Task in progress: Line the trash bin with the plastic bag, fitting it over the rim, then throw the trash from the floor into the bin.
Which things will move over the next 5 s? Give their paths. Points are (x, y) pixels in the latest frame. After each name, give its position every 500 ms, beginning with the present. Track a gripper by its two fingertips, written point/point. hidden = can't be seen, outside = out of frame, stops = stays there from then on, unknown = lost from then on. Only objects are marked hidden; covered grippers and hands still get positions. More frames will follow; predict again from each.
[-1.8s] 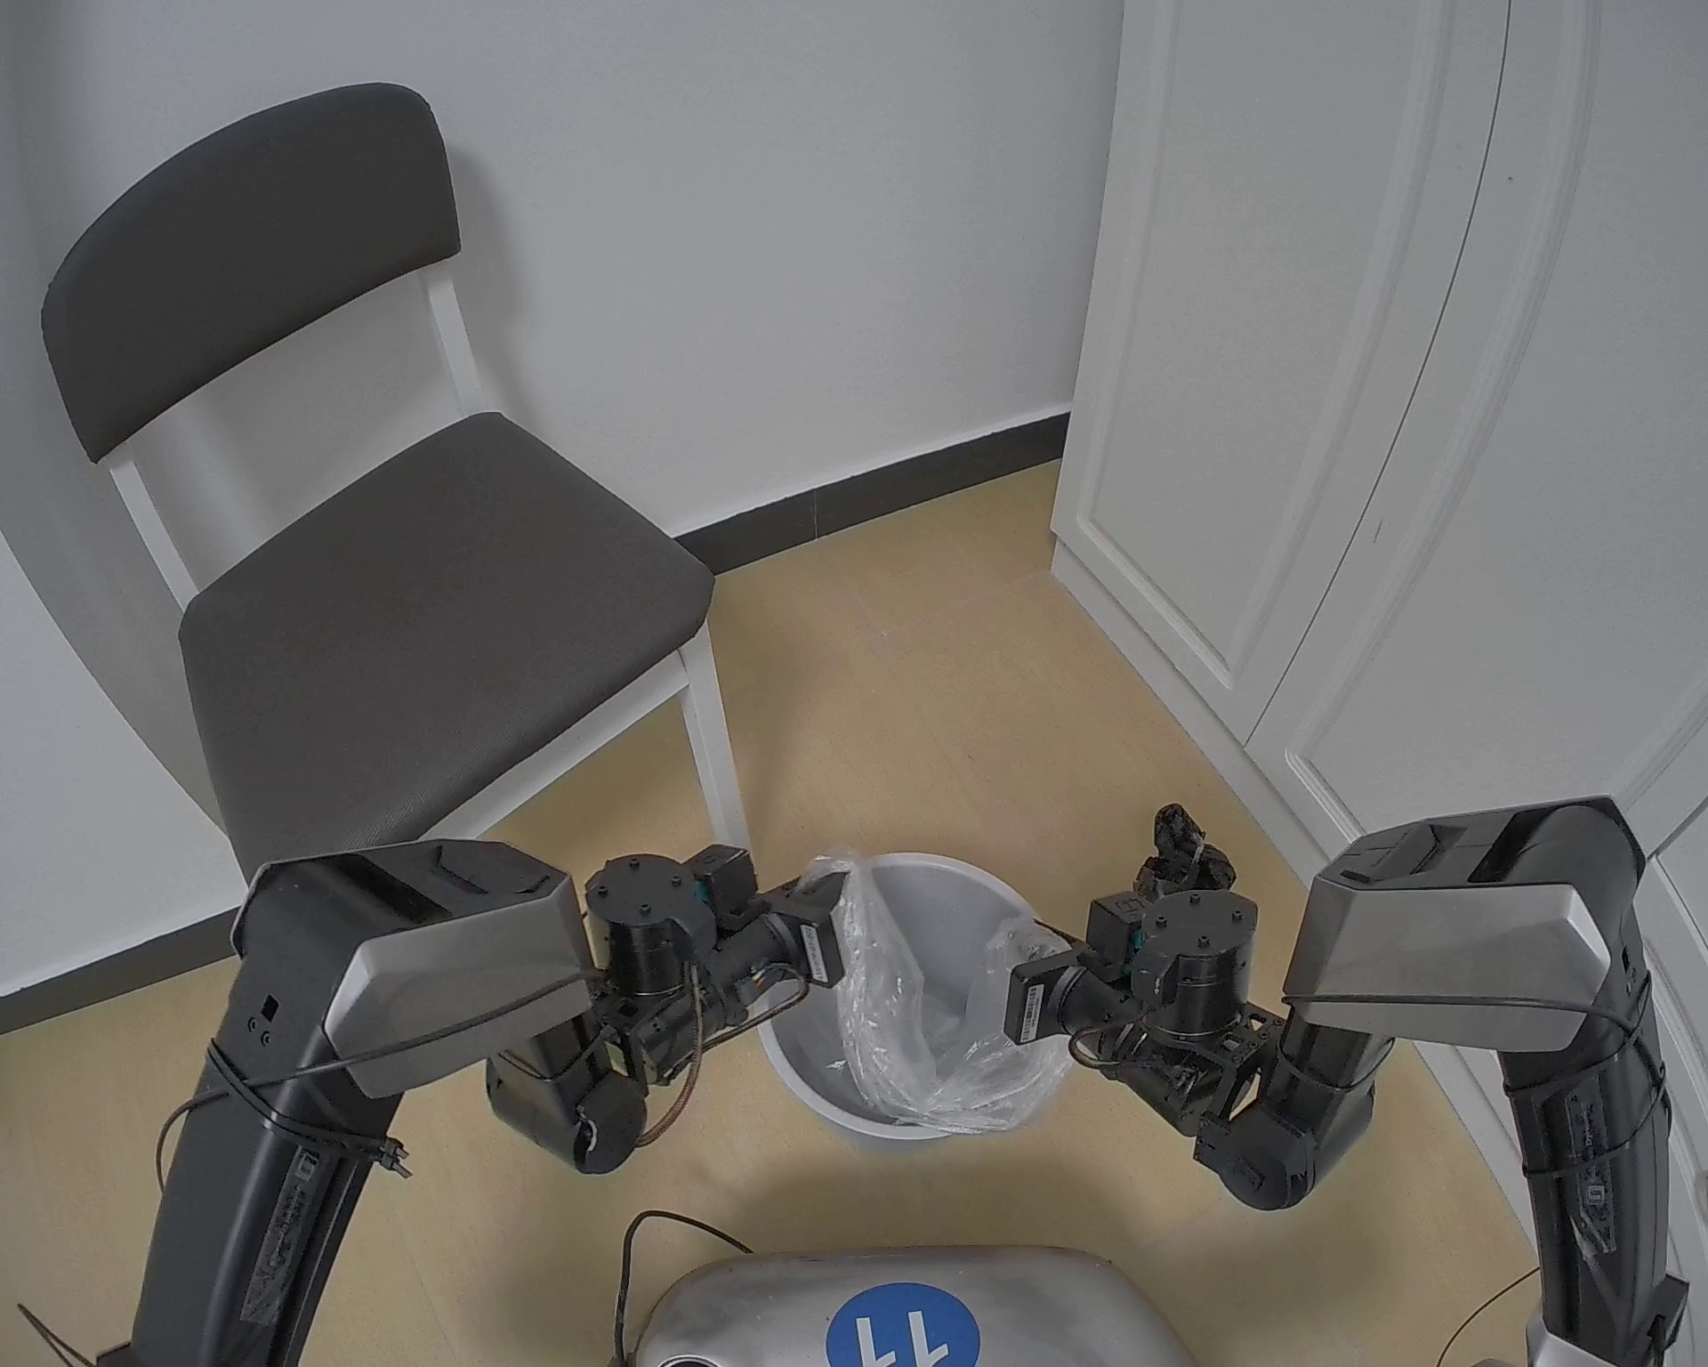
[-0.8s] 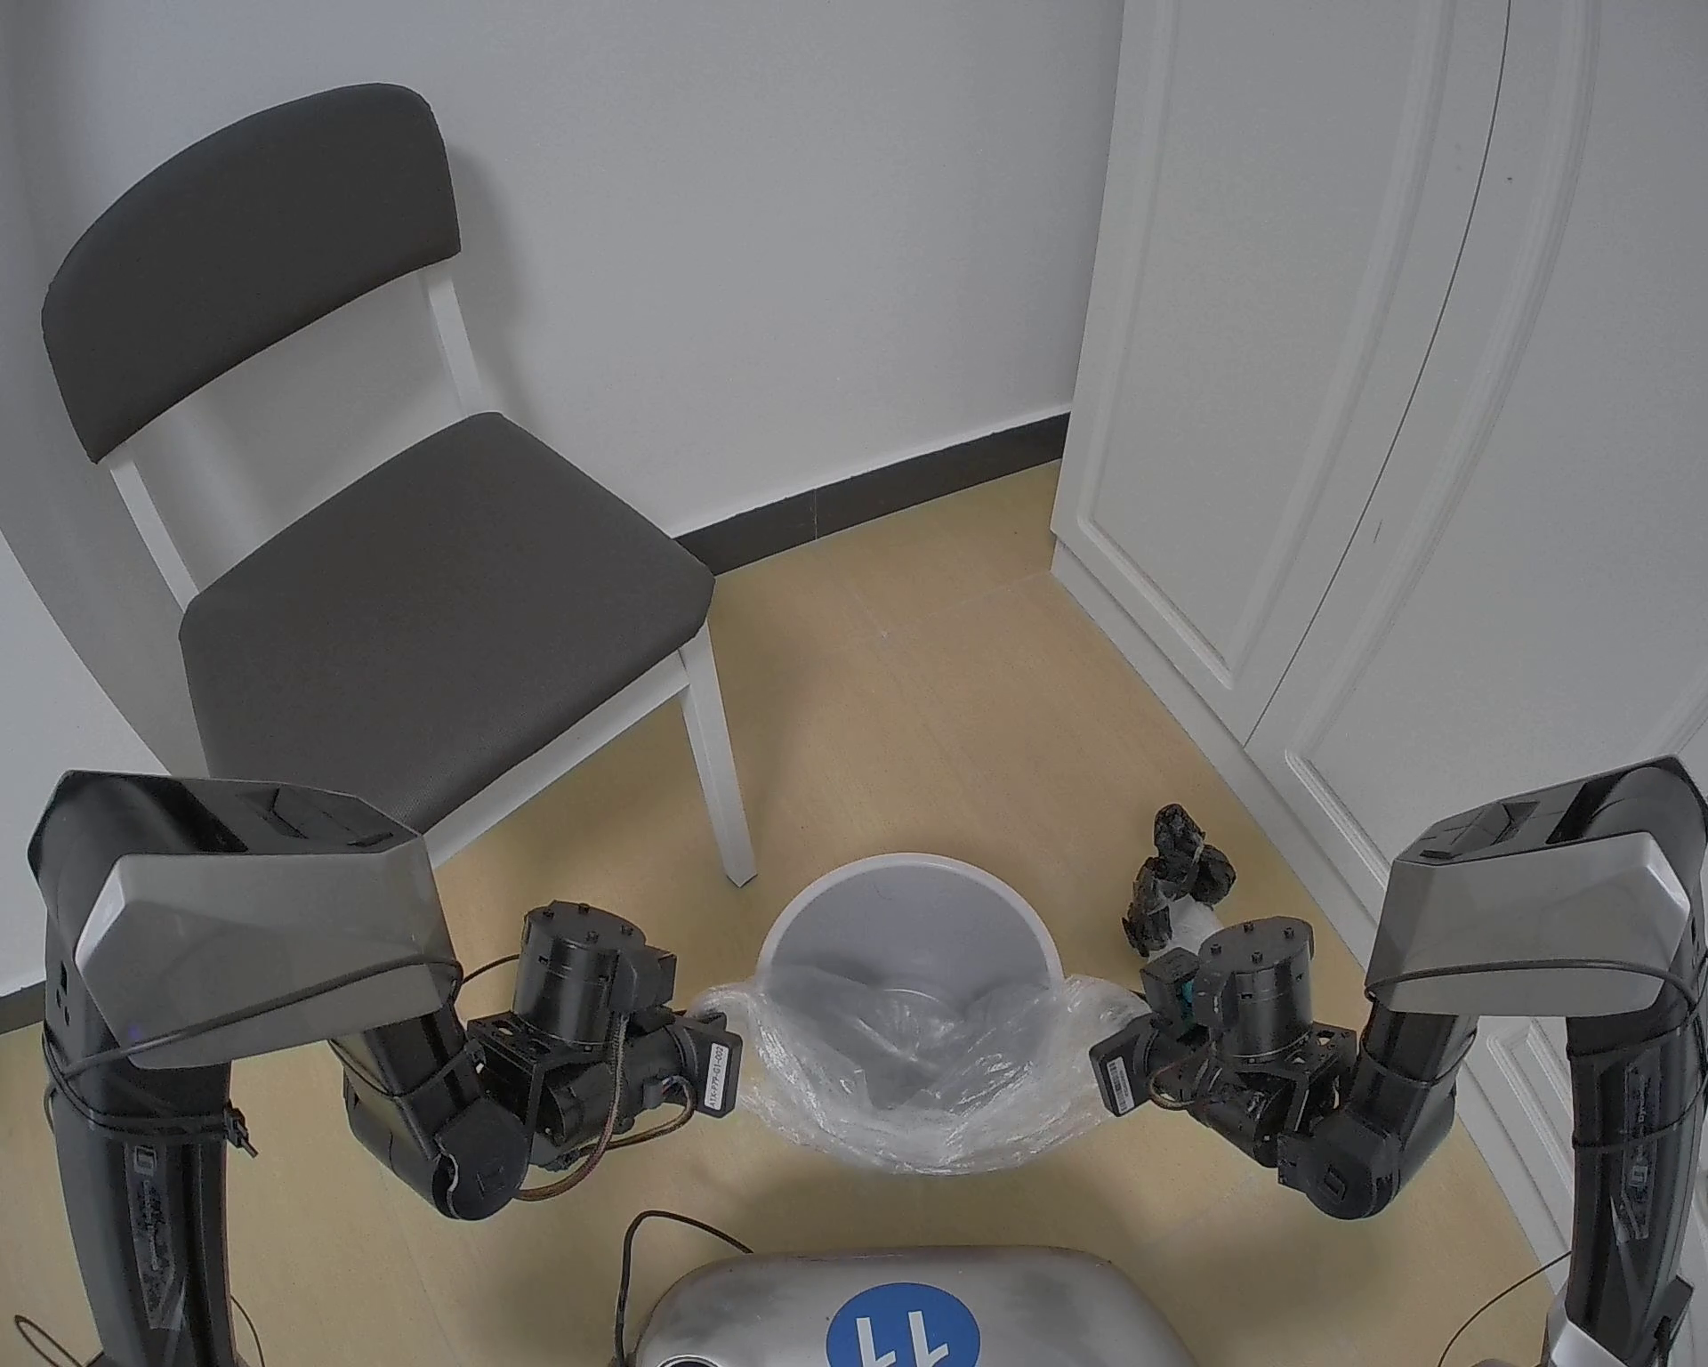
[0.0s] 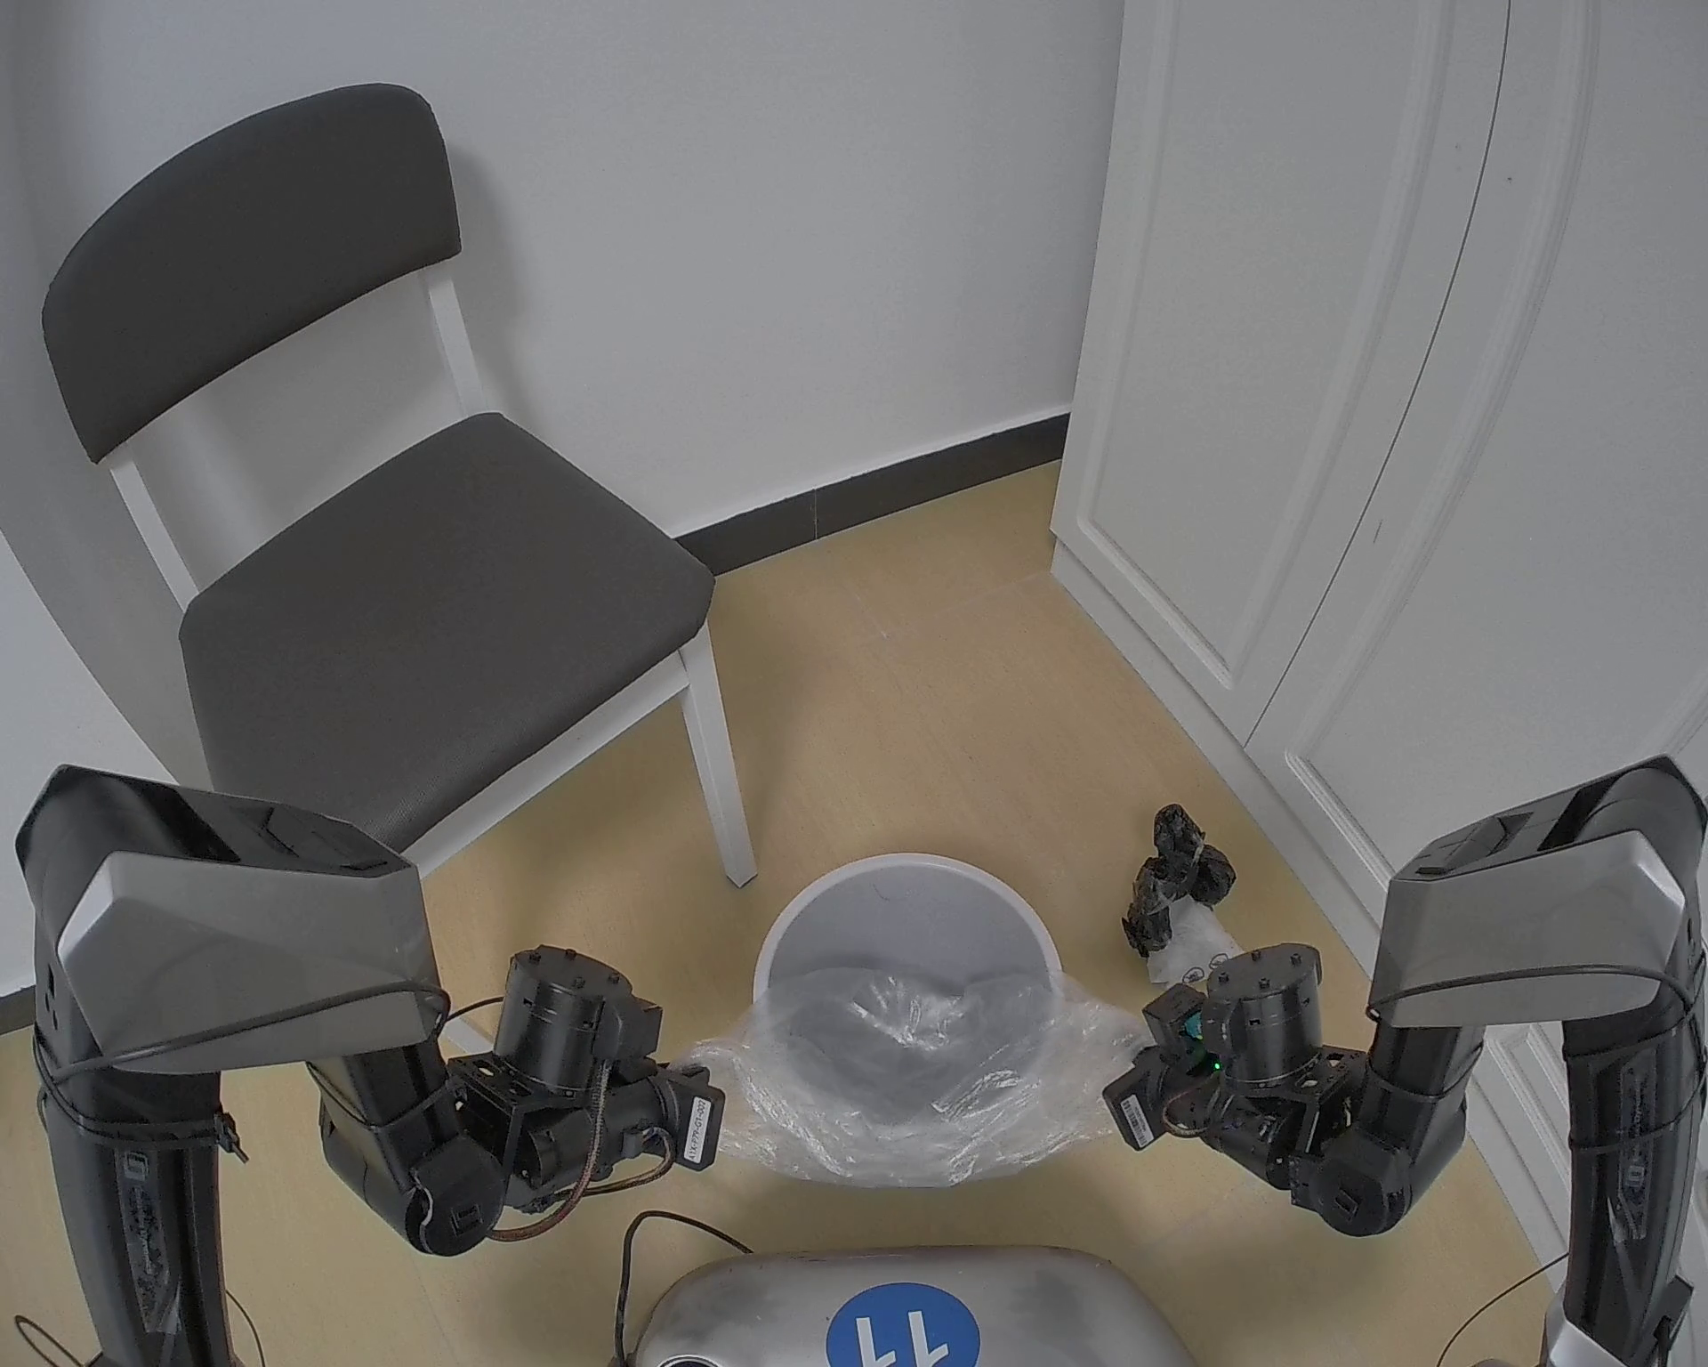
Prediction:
clear plastic bag: (915, 1079) (897, 1052) (889, 1009) (900, 1031) (912, 1053) (920, 1073) stops
robot's left gripper: (695, 1072)/(702, 1075) (698, 994)/(704, 995) (669, 961)/(676, 962) (639, 1037)/(645, 1039) (619, 1088)/(626, 1092) (638, 1112)/(644, 1115) (682, 1059)/(688, 1062) (641, 1098)/(647, 1102) (643, 1079)/(649, 1083) (659, 1059)/(665, 1062) (658, 1049)/(664, 1052)
robot's right gripper: (1128, 1037)/(1133, 1033) (1077, 975)/(1083, 973) (1087, 928)/(1093, 926) (1152, 952)/(1158, 949) (1203, 972)/(1209, 967) (1204, 998)/(1210, 993) (1150, 988)/(1155, 984) (1179, 1015)/(1184, 1012) (1173, 1022)/(1178, 1018) (1169, 1024)/(1185, 1012) (1106, 1072)/(1190, 989)

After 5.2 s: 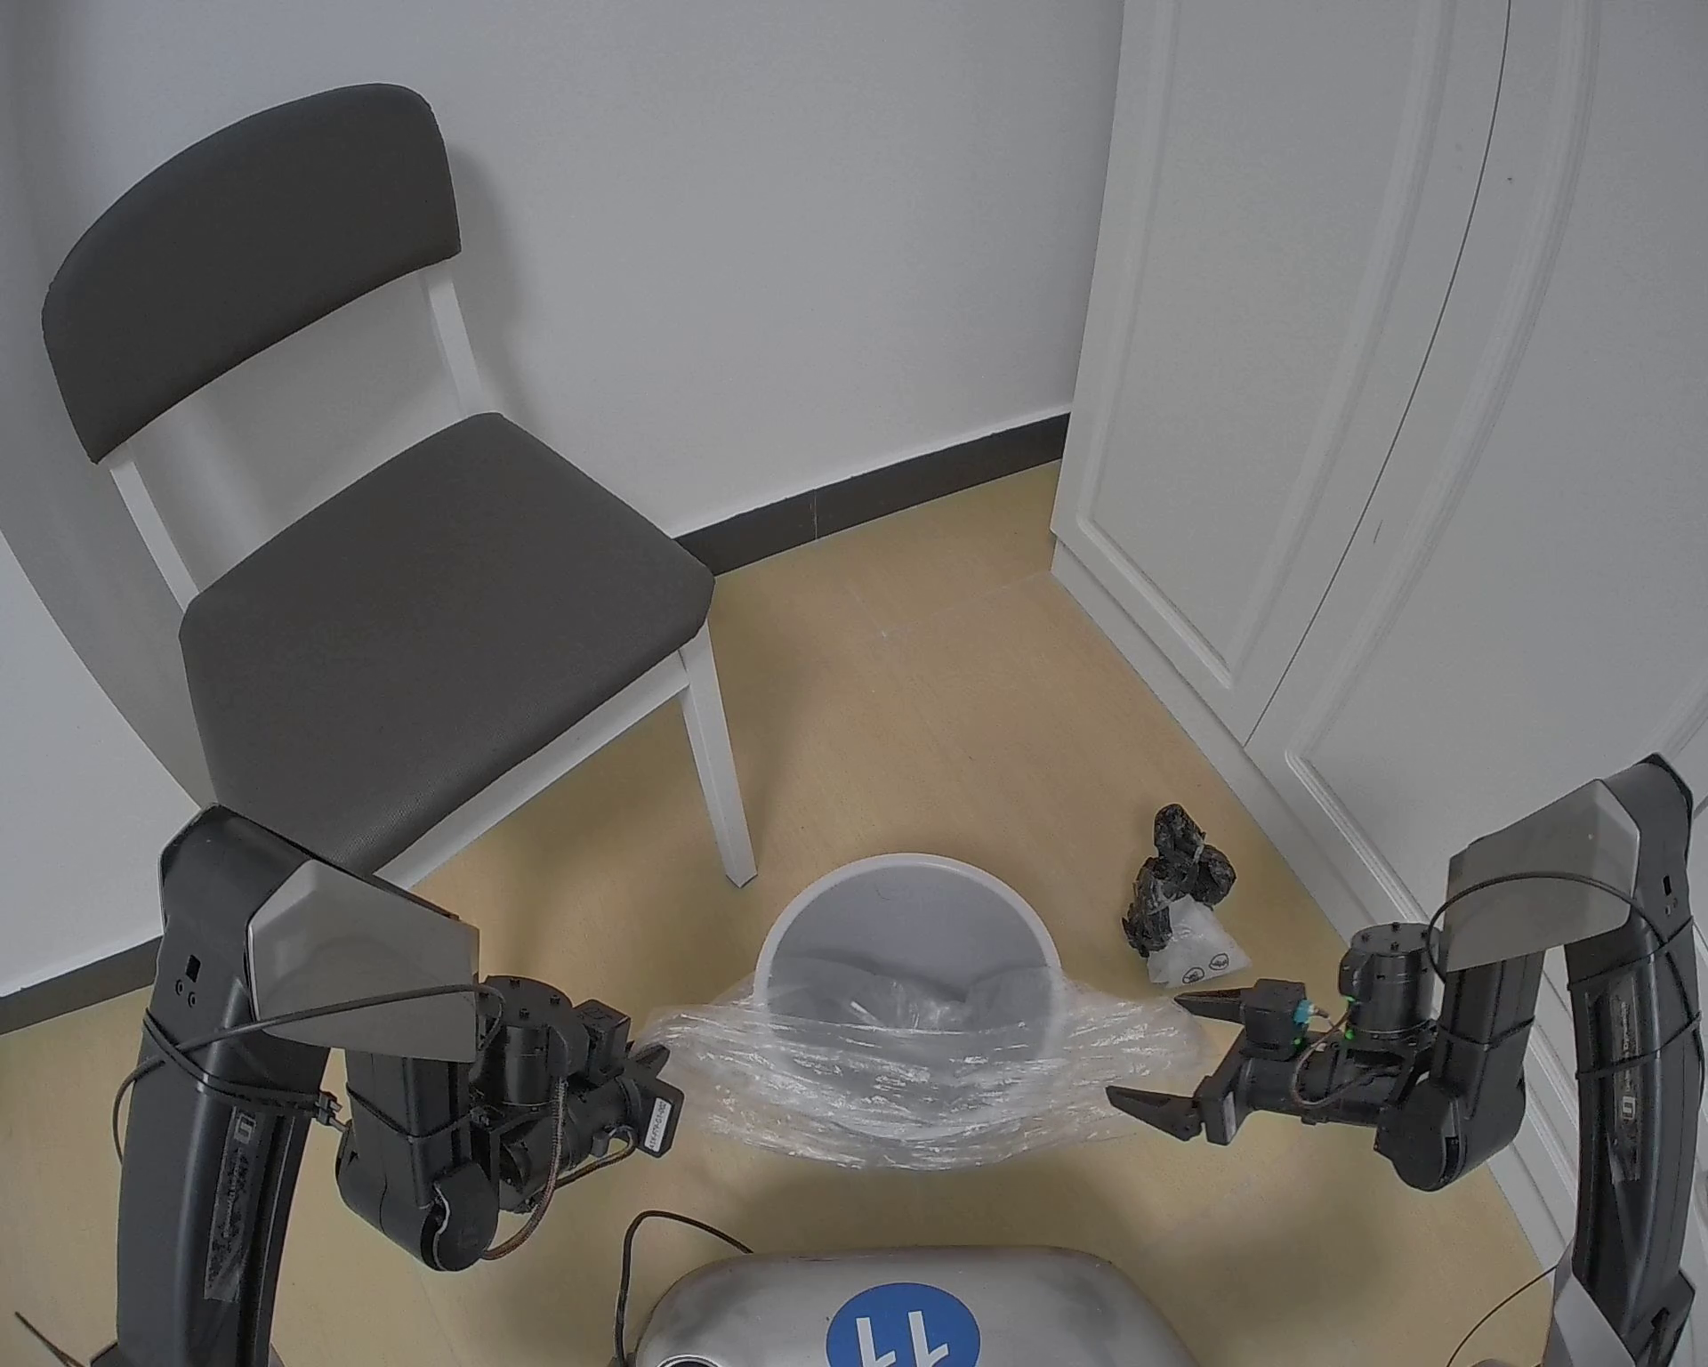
clear plastic bag: (918, 1071) (915, 1071) (911, 1071) (906, 1071) (902, 1071) (902, 1071) (885, 1047) (881, 1009) (884, 974) stops
robot's left gripper: (657, 1047)/(663, 1050) (655, 1048)/(661, 1051) (606, 1023)/(712, 1071) (611, 1020)/(726, 1071) (627, 1000)/(746, 1054) (624, 1002)/(743, 1053) (612, 992)/(730, 1039) (614, 1004)/(729, 1051) stops
robot's right gripper: (1113, 1093)/(1179, 1007) (1149, 1059)/(1204, 983) (981, 1102)/(1079, 1003) (883, 1143)/(975, 1023) (895, 1130)/(981, 1025) (935, 1078)/(945, 1067) (952, 963)/(957, 958) (946, 825)/(952, 822) (924, 731)/(931, 730) (914, 705)/(921, 704) (857, 724)/(984, 703)

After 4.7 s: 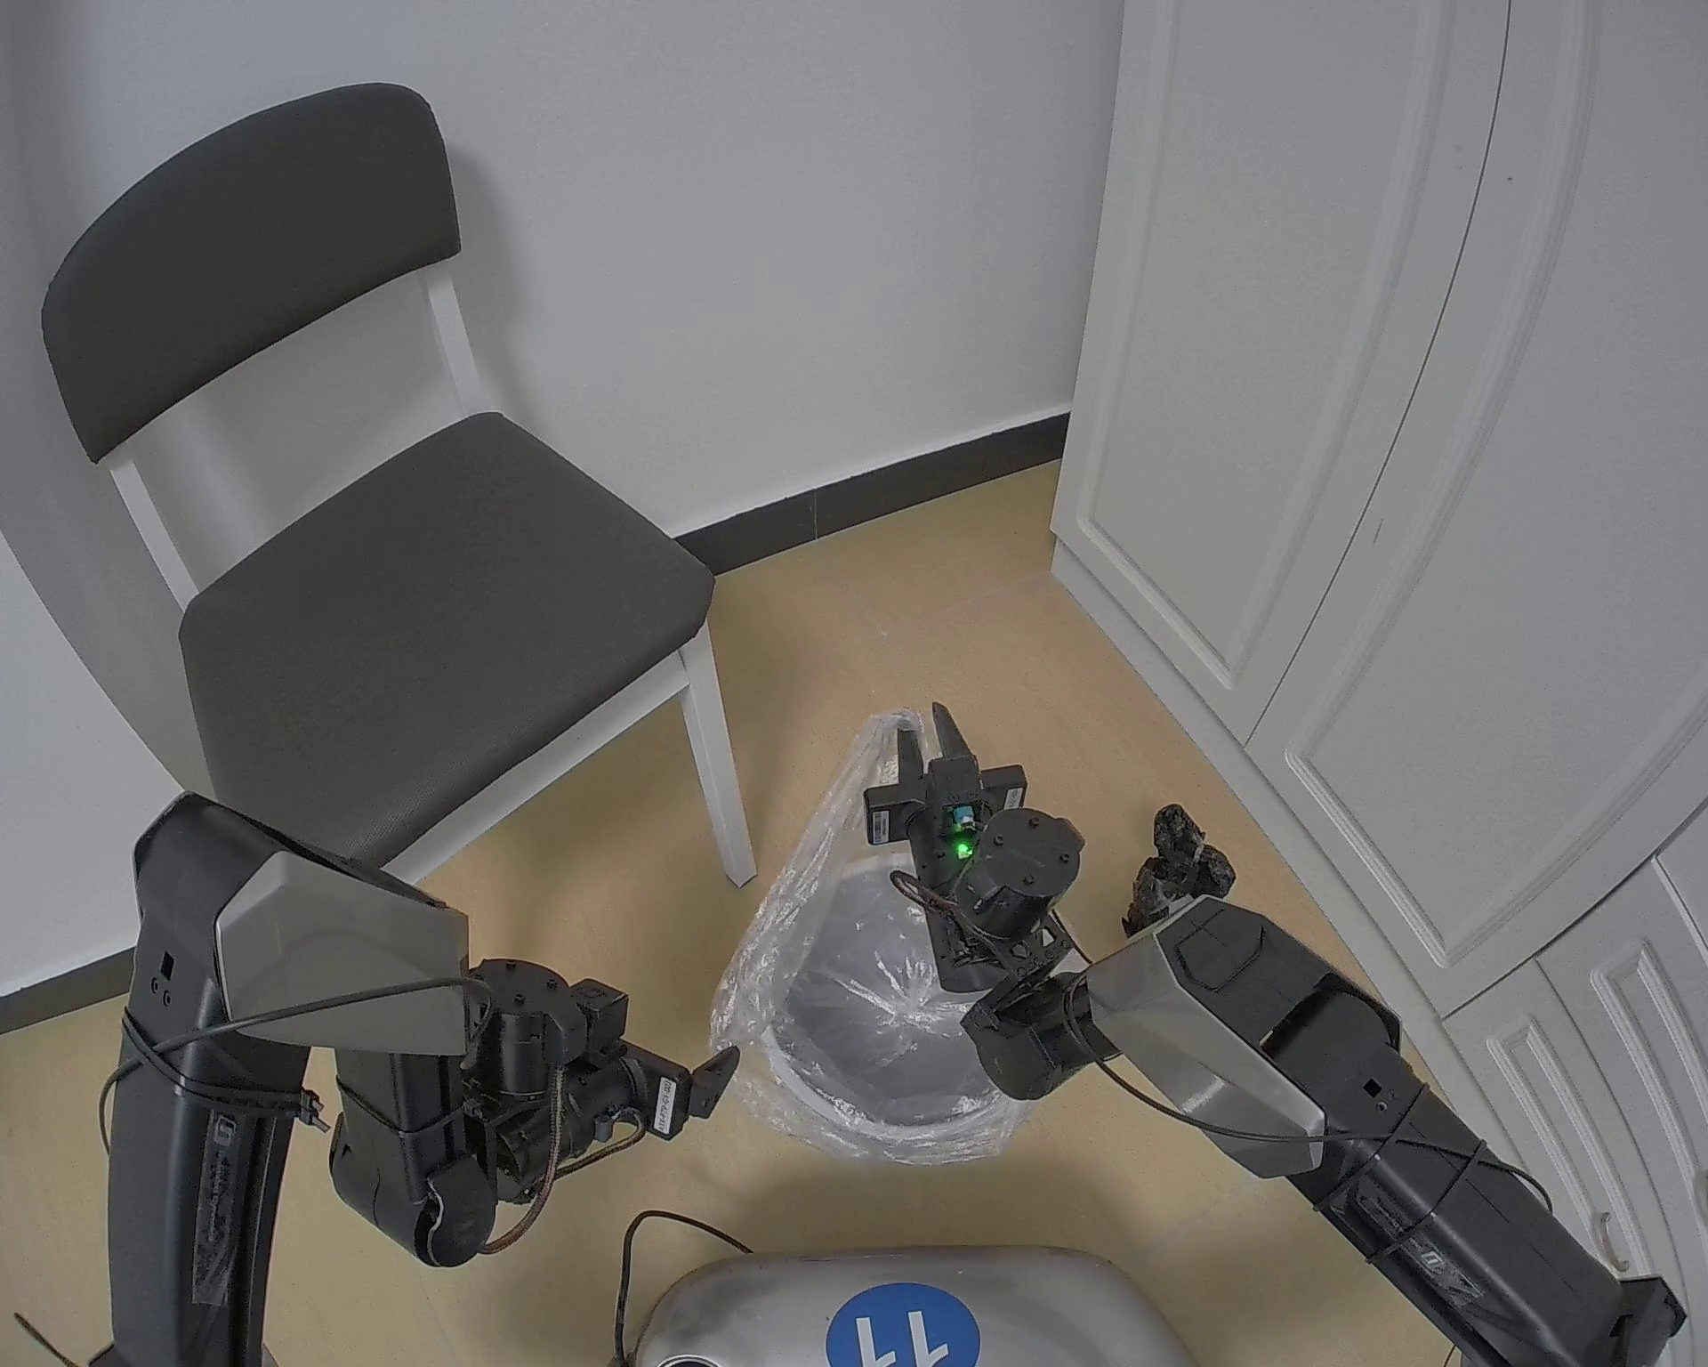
robot's left gripper: (615, 1003)/(731, 1052) (623, 996)/(740, 1048) (635, 997)/(754, 1053) (665, 986)/(790, 1030) (623, 917)/(752, 937) (594, 882)/(719, 887) (586, 872)/(708, 870) (604, 868)/(732, 867) (665, 944)/(793, 964) (633, 940)/(758, 961) (586, 915)/(707, 926)
robot's right gripper: (907, 713)/(934, 709) (859, 780)/(983, 746) (938, 934)/(1051, 856) (1066, 946)/(1166, 858) (1105, 885)/(1203, 810) (1091, 850)/(1192, 791) (1070, 844)/(1173, 797) (1055, 848)/(1161, 798) (1014, 821)/(1131, 778) (999, 811)/(1114, 779) (1007, 819)/(1119, 790)

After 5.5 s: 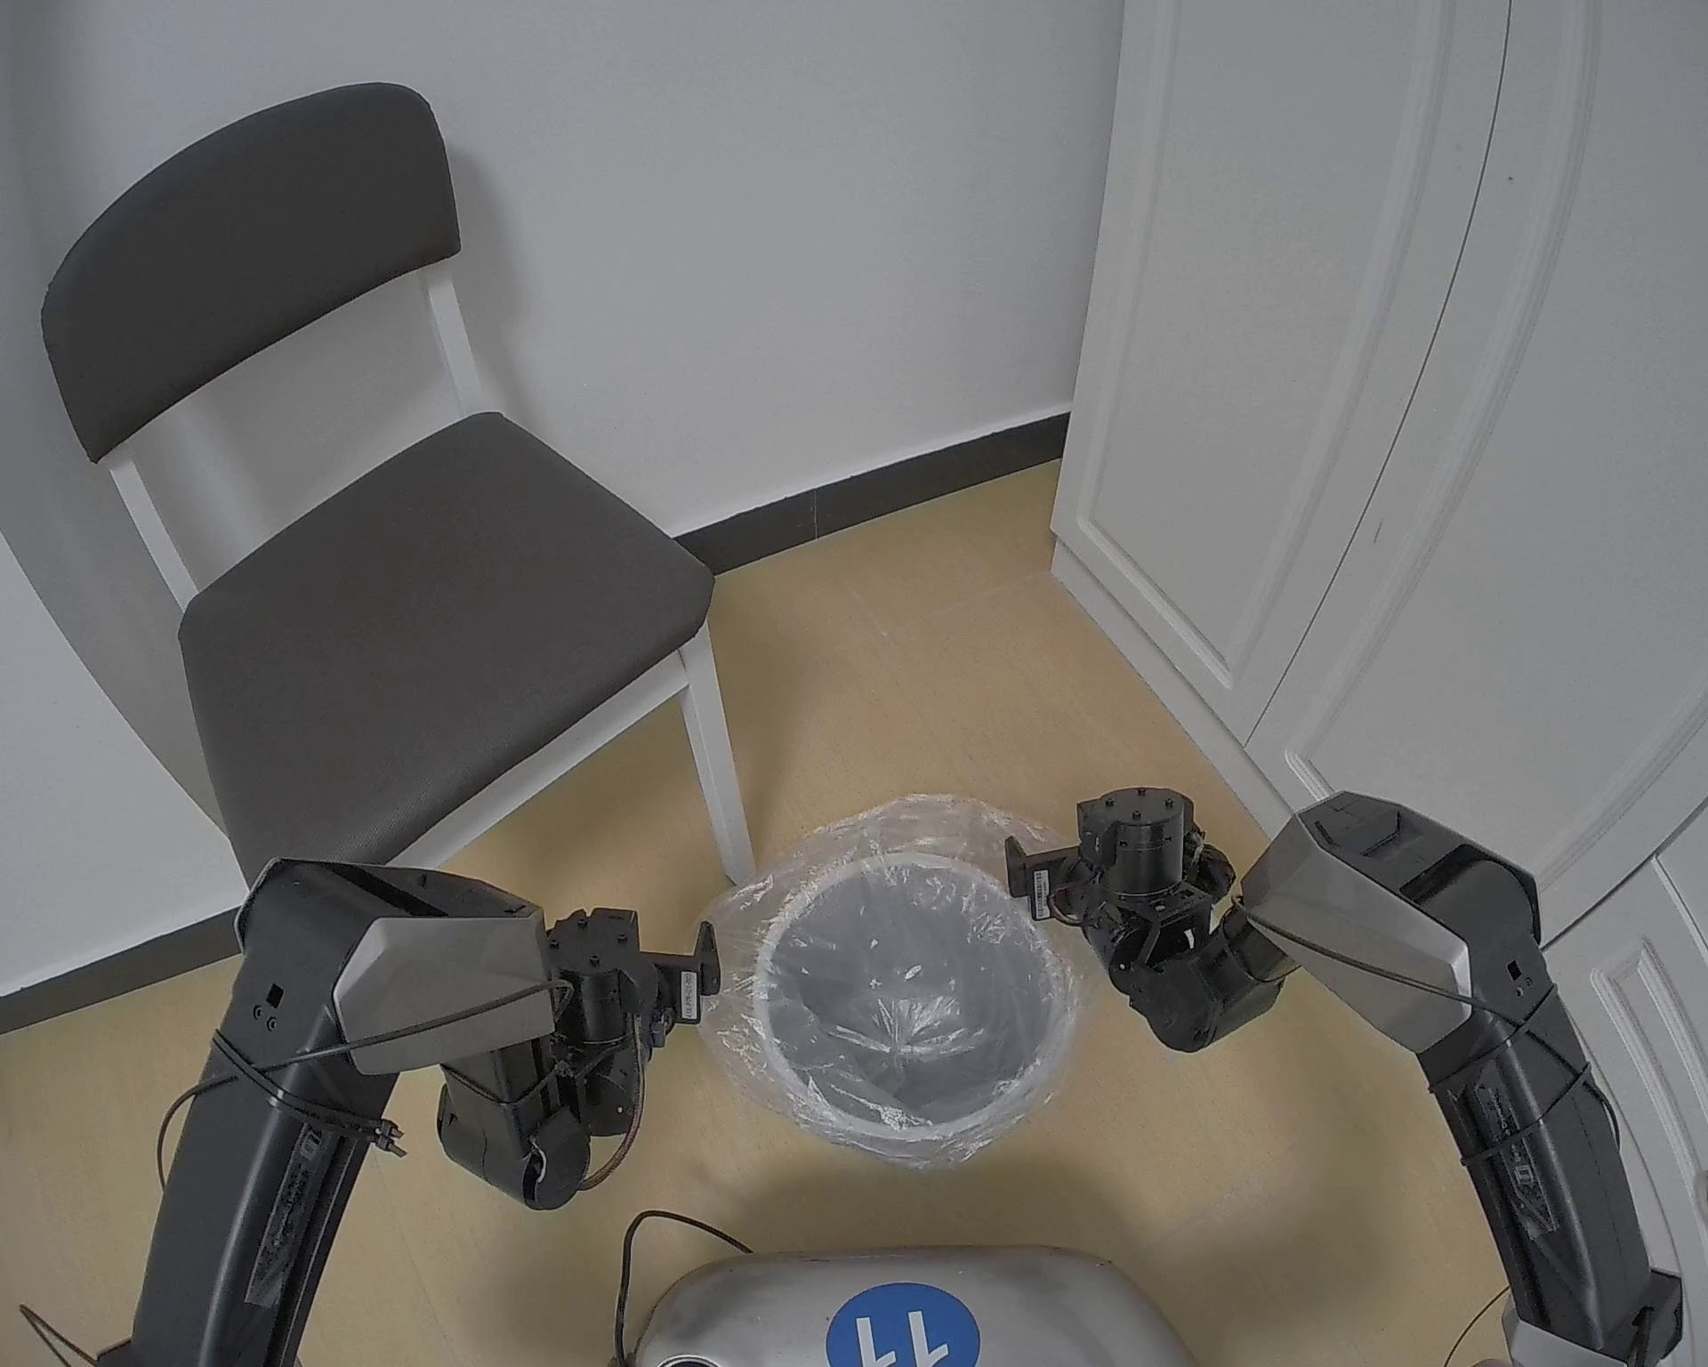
clear plastic bag: (899, 980) (897, 1025) (897, 1023) (897, 1023) (897, 1020) (883, 1009) stops
robot's left gripper: (584, 919)/(702, 928) (570, 963)/(687, 980) (569, 949)/(688, 966) (570, 950)/(690, 967) (574, 945)/(695, 962) (570, 940)/(691, 956) (571, 930)/(693, 945) (578, 933)/(703, 951) (611, 946)/(738, 973) (672, 957)/(800, 1009) (644, 967)/(774, 1012)
robot's right gripper: (1016, 843)/(1121, 822) (1043, 880)/(1145, 858) (1056, 875)/(1161, 848) (1115, 943)/(1209, 888) (1091, 971)/(1181, 926) (1026, 949)/(1116, 921) (1012, 922)/(1101, 897) (1004, 939)/(1091, 914) (1060, 964)/(1153, 934) (1091, 931)/(1192, 899) (1077, 903)/(1176, 884)

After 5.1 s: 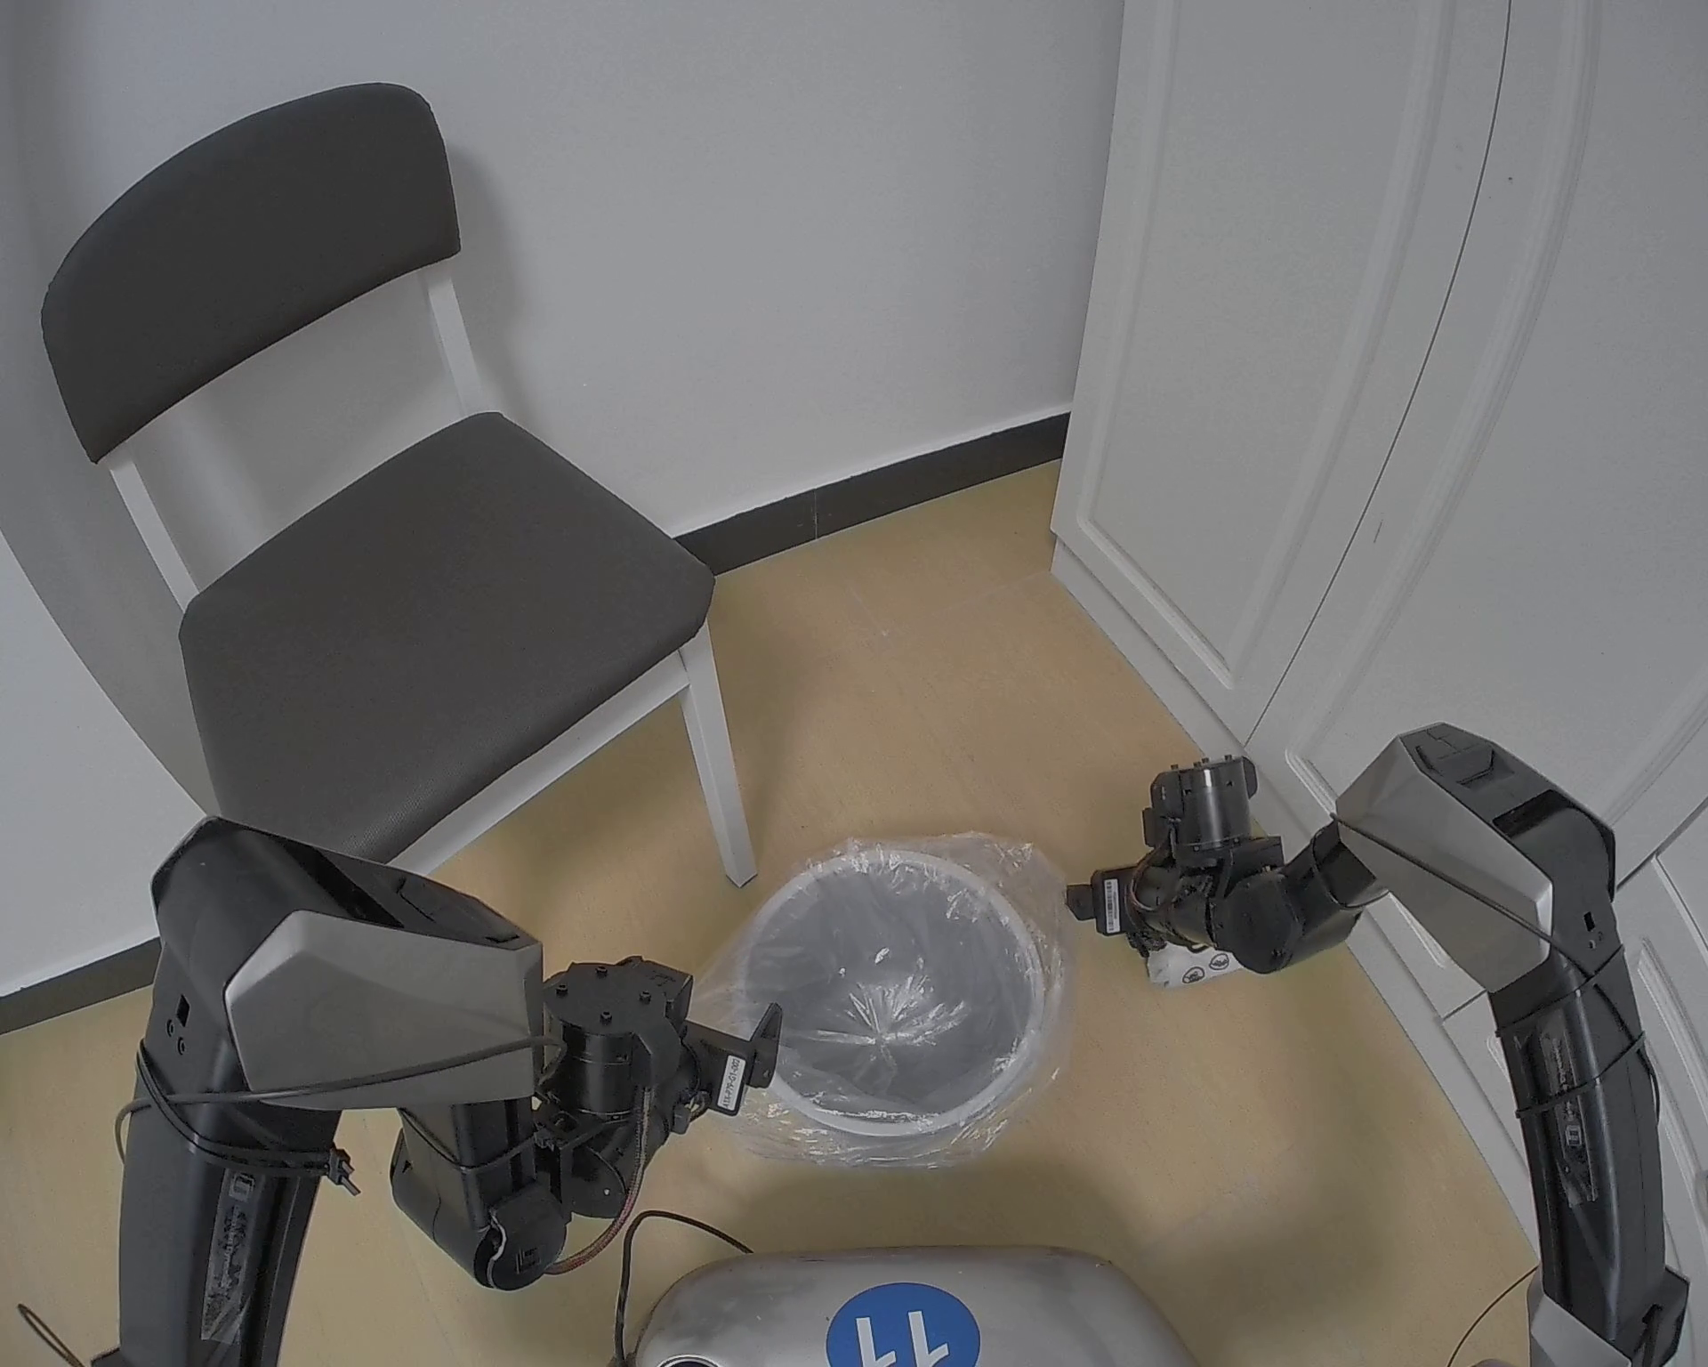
robot's left gripper: (639, 966)/(770, 1010) (614, 971)/(744, 1007) (606, 976)/(737, 1008) (598, 961)/(736, 989) (603, 953)/(745, 983) (604, 953)/(746, 983) (608, 961)/(748, 989) (611, 971)/(749, 999) (611, 972)/(750, 999) (618, 981)/(759, 1013) (631, 1002)/(777, 1045)
robot's right gripper: (1070, 891)/(1168, 873) (1003, 941)/(1088, 906) (1058, 948)/(1144, 907) (1079, 821)/(1177, 806) (1030, 864)/(1127, 855) (1015, 919)/(1108, 900) (1003, 939)/(1090, 908) (981, 892)/(1069, 874) (992, 818)/(1083, 814) (1030, 891)/(1127, 883) (1087, 954)/(1199, 936)

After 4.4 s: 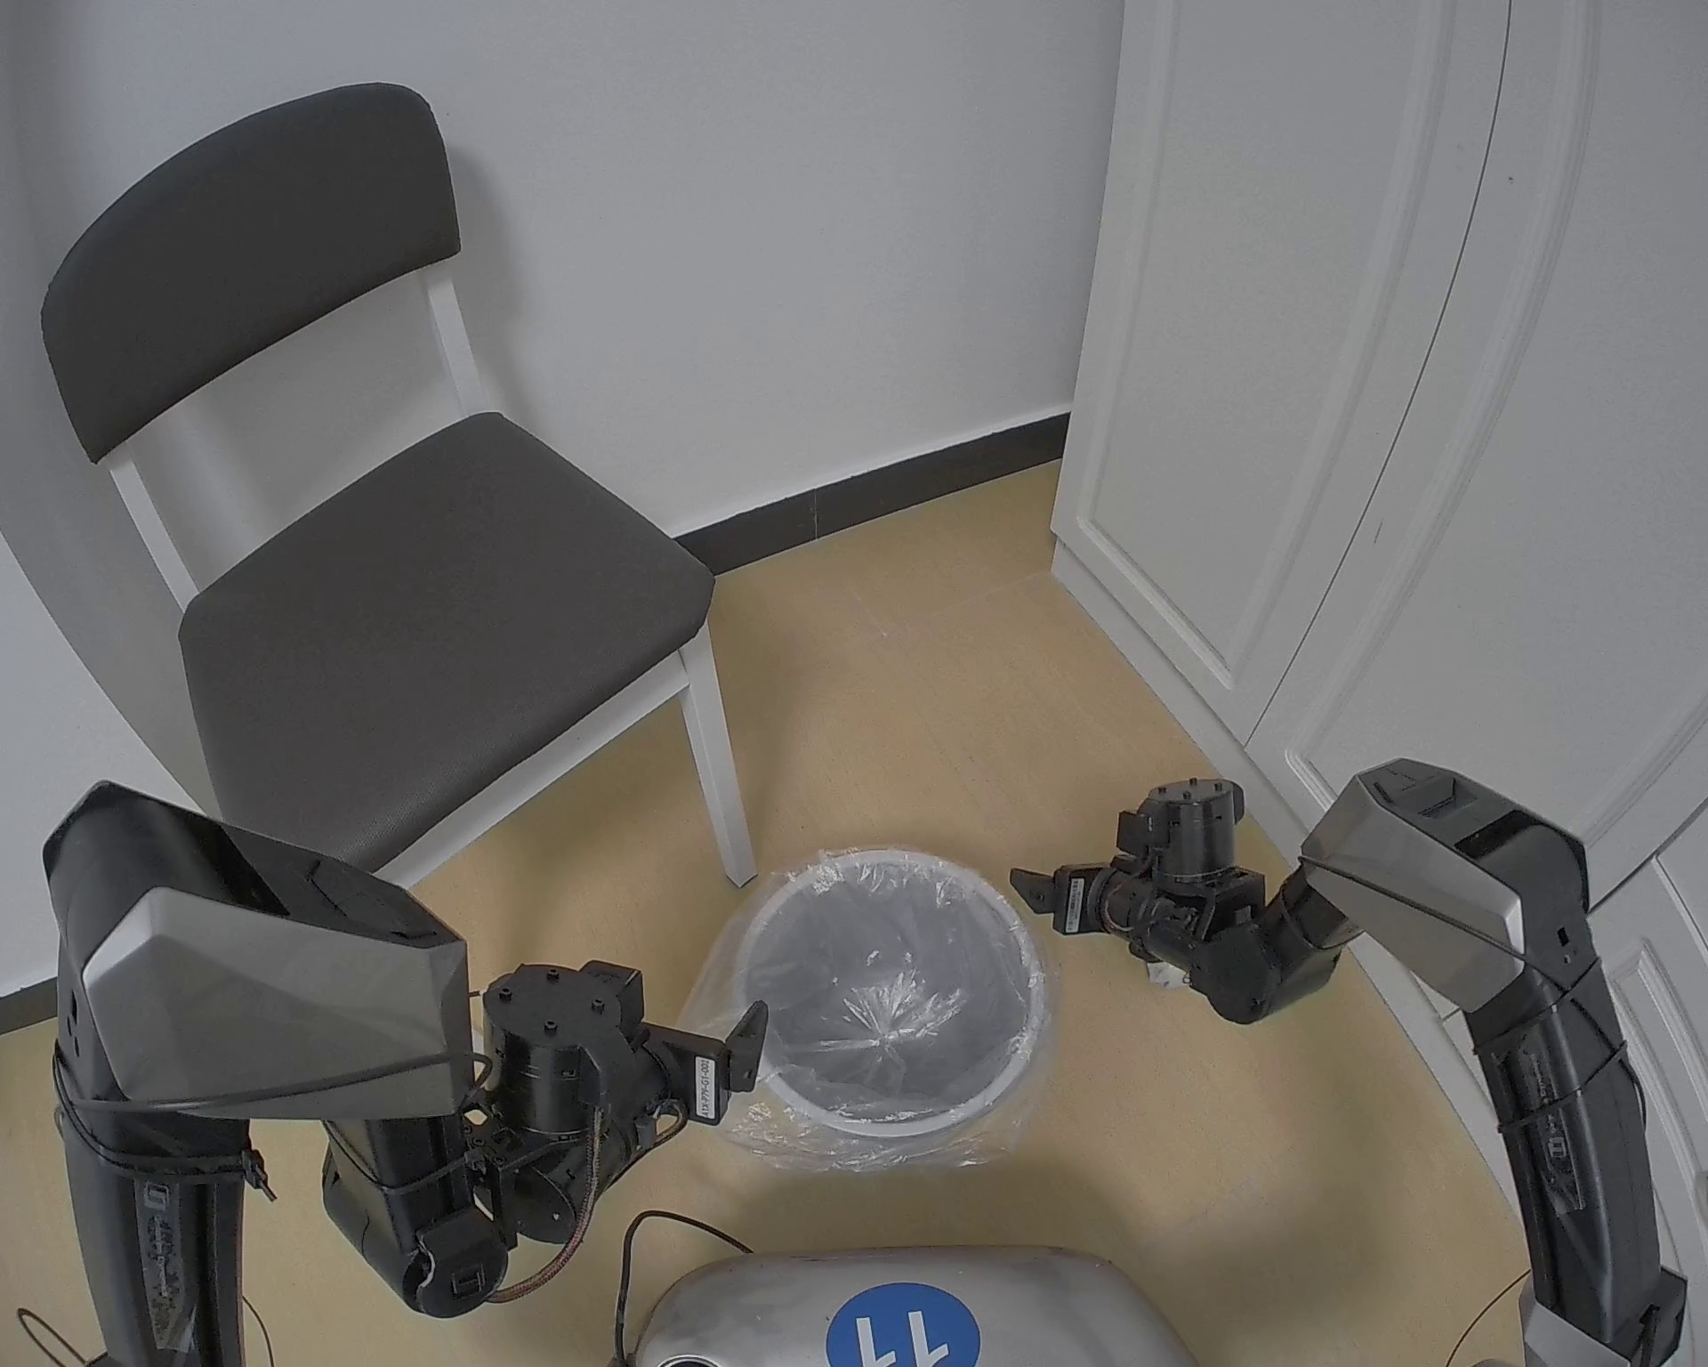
robot's left gripper: (615, 978)/(756, 1008) (629, 1001)/(775, 1043) (578, 982)/(724, 1017) (534, 949)/(682, 970) (514, 937)/(664, 956) (521, 942)/(673, 964) (526, 946)/(678, 968) (526, 945)/(678, 967) (530, 945)/(682, 968) (534, 950)/(686, 973) (540, 942)/(696, 969)
robot's right gripper: (1018, 872)/(1112, 865) (1081, 950)/(1191, 934) (1091, 1008)/(1200, 985) (1044, 970)/(1145, 956) (1043, 904)/(1138, 899) (1061, 942)/(1156, 930) (1016, 918)/(1108, 919) (1016, 910)/(1107, 919) (1005, 914)/(1094, 929) (1007, 899)/(1097, 916) (1042, 887)/(1139, 890)

